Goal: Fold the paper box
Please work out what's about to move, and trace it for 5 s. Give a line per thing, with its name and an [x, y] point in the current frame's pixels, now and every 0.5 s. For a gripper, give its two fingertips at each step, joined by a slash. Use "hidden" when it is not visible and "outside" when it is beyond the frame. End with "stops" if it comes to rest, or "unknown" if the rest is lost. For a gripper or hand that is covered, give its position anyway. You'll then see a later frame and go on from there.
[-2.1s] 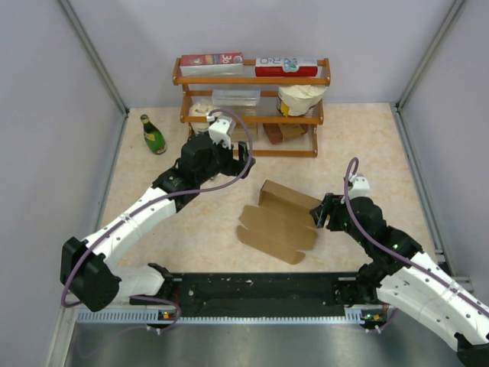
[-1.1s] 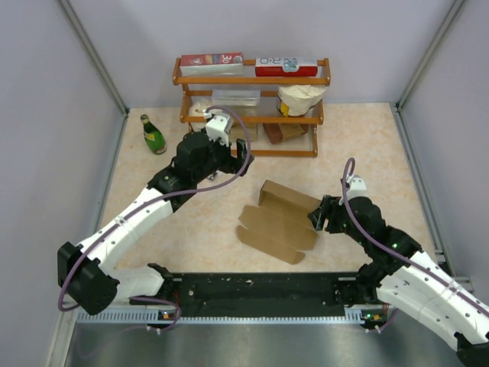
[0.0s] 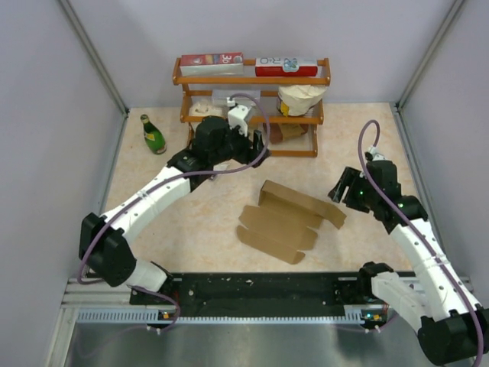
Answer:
robot's left gripper: [253, 144]/[270, 153] [282, 171]/[294, 179] [281, 189]/[286, 193] [278, 192]/[283, 195] [278, 192]/[283, 195] [278, 192]/[283, 195] [277, 193]/[282, 196] [272, 198]/[276, 200] [267, 200]/[271, 203] [268, 183]/[271, 185] [261, 187]/[264, 188]
robot's right gripper: [331, 194]/[347, 199] [332, 209]/[338, 211] [331, 207]/[331, 207] [326, 209]/[326, 209] [318, 208]/[318, 208] [310, 209]/[310, 209] [309, 209]/[309, 210] [310, 201]/[310, 201] [305, 190]/[305, 190] [306, 194]/[306, 194] [304, 194]/[305, 194]

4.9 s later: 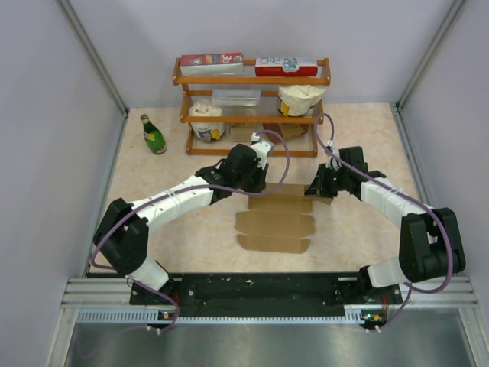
robot's right gripper: [305, 194]/[306, 194] [302, 195]/[303, 195] [305, 195]/[305, 195] [318, 199]/[318, 199] [318, 204]/[318, 204] [313, 202]/[313, 203] [308, 202]/[308, 202] [301, 201]/[301, 201] [299, 203]/[300, 203] [302, 204]/[302, 204] [315, 182]/[320, 183]

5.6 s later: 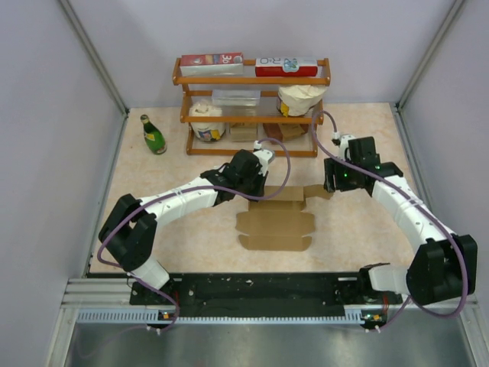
robot's left gripper: [261, 194]/[262, 194] [262, 194]/[263, 194] [262, 194]/[263, 195] [262, 194]/[263, 195] [262, 194]/[263, 195] [262, 194]/[263, 195] [261, 195]/[262, 196] [258, 187]/[261, 189] [252, 184]/[264, 191] [288, 212]/[294, 219] [297, 223]/[301, 226]
robot's right gripper: [326, 187]/[341, 184] [323, 185]/[336, 180] [323, 183]/[331, 180] [323, 188]/[329, 186] [322, 197]/[327, 195] [321, 205]/[325, 204] stops

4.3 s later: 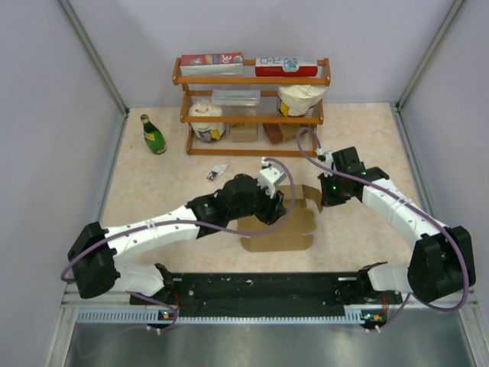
robot's left gripper: [278, 202]/[286, 210] [296, 222]/[300, 226] [298, 222]/[302, 225] [299, 221]/[302, 224] [298, 220]/[302, 223] [298, 220]/[301, 223] [298, 219]/[301, 223] [298, 219]/[301, 222] [298, 219]/[301, 222] [298, 220]/[302, 223] [302, 221]/[306, 224]

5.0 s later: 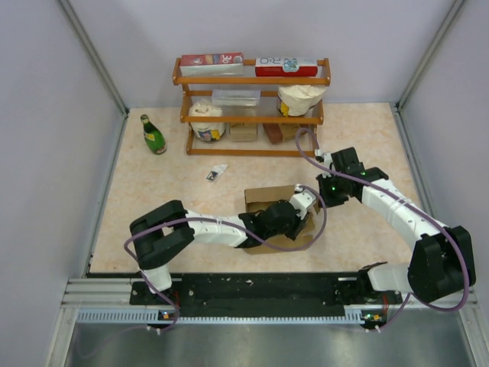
robot's left gripper: [302, 222]/[305, 224] [305, 218]/[307, 220] [305, 216]/[307, 218] [306, 218]/[308, 220] [308, 219]/[310, 221] [304, 223]/[306, 224] [303, 226]/[305, 228] [300, 226]/[302, 228] [297, 226]/[299, 228] [293, 230]/[296, 232] [300, 228]/[302, 230]
robot's right gripper: [319, 206]/[320, 205] [319, 207]/[319, 207] [318, 208]/[318, 208] [319, 209]/[319, 209] [320, 210]/[320, 210] [318, 210]/[318, 210] [317, 211]/[317, 211] [315, 211]/[315, 211] [316, 211]/[316, 211] [315, 211]/[315, 211] [312, 216]/[312, 216]

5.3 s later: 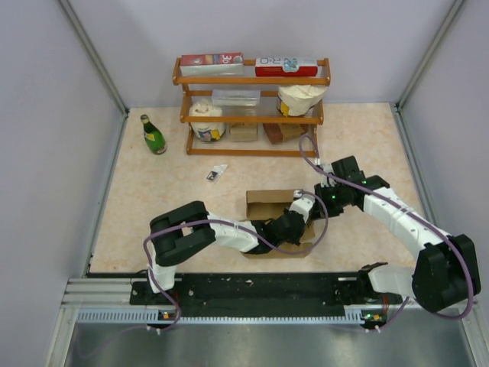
brown cardboard box: [276, 222] [275, 223] [274, 224] [274, 224] [273, 226] [272, 228] [260, 228] [255, 224] [248, 218] [245, 207] [250, 191]
robot's left gripper: [301, 228]/[304, 229] [302, 223]/[305, 224] [302, 219]/[305, 221] [270, 177]/[273, 179] [267, 195]/[268, 195] [262, 205]/[262, 205] [262, 204]/[263, 205] [261, 211]/[262, 212] [260, 213]/[261, 213] [251, 188]/[254, 189] [229, 175]/[231, 175]
robot's right gripper: [311, 218]/[312, 218] [312, 220]/[312, 220] [313, 220]/[313, 220] [313, 220]/[313, 220] [312, 220]/[313, 220] [309, 221]/[309, 221] [300, 222]/[300, 222] [293, 218]/[295, 218] [289, 216]/[290, 216] [295, 210]/[296, 210] [305, 208]/[305, 208]

